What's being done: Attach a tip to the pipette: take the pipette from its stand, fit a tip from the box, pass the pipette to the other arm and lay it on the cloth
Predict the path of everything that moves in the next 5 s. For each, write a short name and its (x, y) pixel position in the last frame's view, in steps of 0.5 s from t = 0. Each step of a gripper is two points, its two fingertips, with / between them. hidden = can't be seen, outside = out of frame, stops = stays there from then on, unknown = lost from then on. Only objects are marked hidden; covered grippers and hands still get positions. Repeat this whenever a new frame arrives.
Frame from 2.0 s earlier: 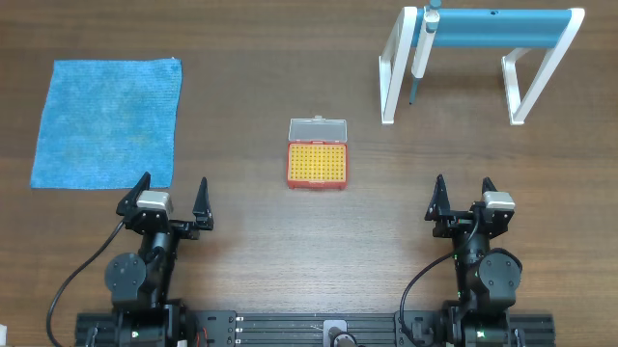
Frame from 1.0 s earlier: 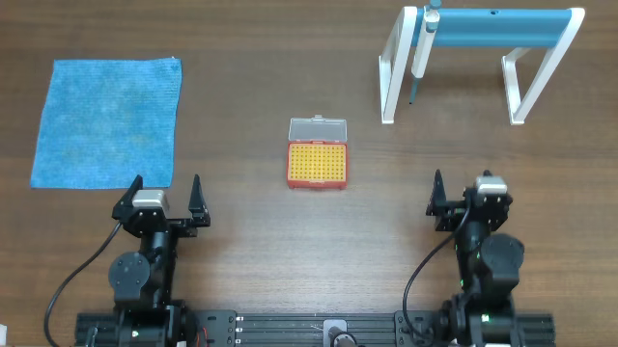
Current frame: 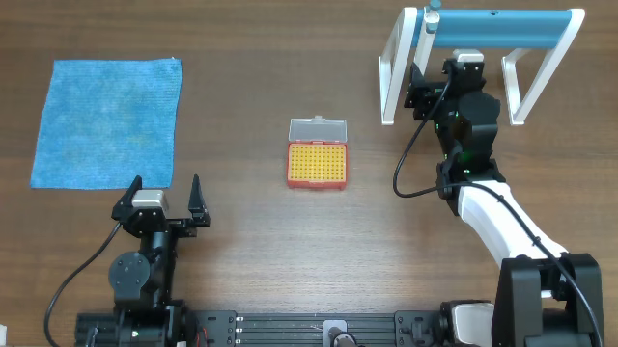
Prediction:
white and blue pipette: (424, 51) (424, 51) (435, 46) (429, 57) (360, 120) (318, 137) (320, 131) (319, 130) (316, 124) (318, 105) (320, 87)
red tip box with clear lid: (318, 154) (318, 154) (318, 154) (318, 154) (318, 154) (318, 154) (318, 154) (318, 154) (318, 155) (322, 161) (325, 167)
yellow pipette tip: (315, 161) (315, 161) (315, 161) (315, 161) (315, 161) hidden hidden hidden hidden hidden (320, 147)
robot's right gripper: (415, 61)/(454, 62) (412, 52)/(451, 52) (425, 52)/(433, 52) (434, 40)/(440, 40) (318, 123)/(322, 118) (305, 131)/(309, 127) (305, 128)/(309, 125) (305, 129)/(309, 125) (303, 127)/(307, 124) (305, 123)/(309, 120) (304, 96)/(309, 92)

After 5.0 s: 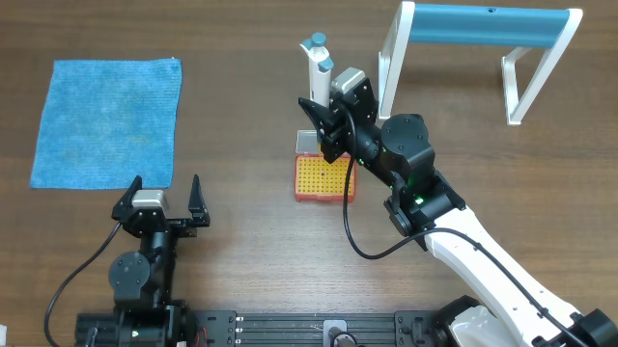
white and blue pipette: (320, 87) (314, 110) (300, 145) (298, 149) (297, 146) (231, 152) (102, 111) (87, 102) (103, 105) stops
yellow pipette tip: (320, 147) (299, 193) (300, 229) (302, 234) (312, 231) (274, 219) (136, 182) hidden hidden hidden hidden
robot's left gripper: (140, 172)/(193, 172) (168, 172)/(208, 174) (226, 173)/(220, 164) (303, 125)/(302, 129) (313, 127)/(313, 129) (228, 113)/(231, 108) (83, 99)/(90, 94) (83, 71)/(92, 71) (105, 79)/(112, 79) (107, 81)/(115, 81) (94, 88)/(134, 86)
robot's right gripper: (304, 96)/(309, 92) (294, 123)/(298, 122) (283, 159)/(286, 158) (280, 163)/(283, 162) (271, 178)/(286, 167) (368, 137)/(391, 126) (406, 116)/(438, 116) (401, 111)/(433, 111) stops

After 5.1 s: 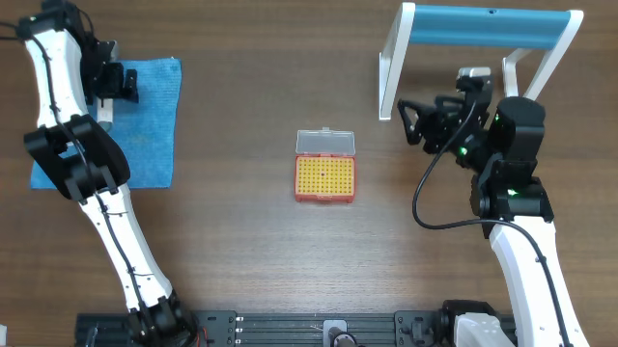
robot's left gripper: (92, 91)/(134, 89) outside (99, 219)/(167, 215) (94, 242)/(160, 239) (140, 160)/(191, 162) (150, 173)/(198, 171) stops
robot's right gripper: (403, 95)/(436, 92) (420, 130)/(462, 109) (423, 218)/(467, 198) (423, 229)/(466, 211) (423, 230)/(466, 211) (423, 229)/(466, 211) (426, 180)/(475, 162) (425, 181)/(470, 175) stops

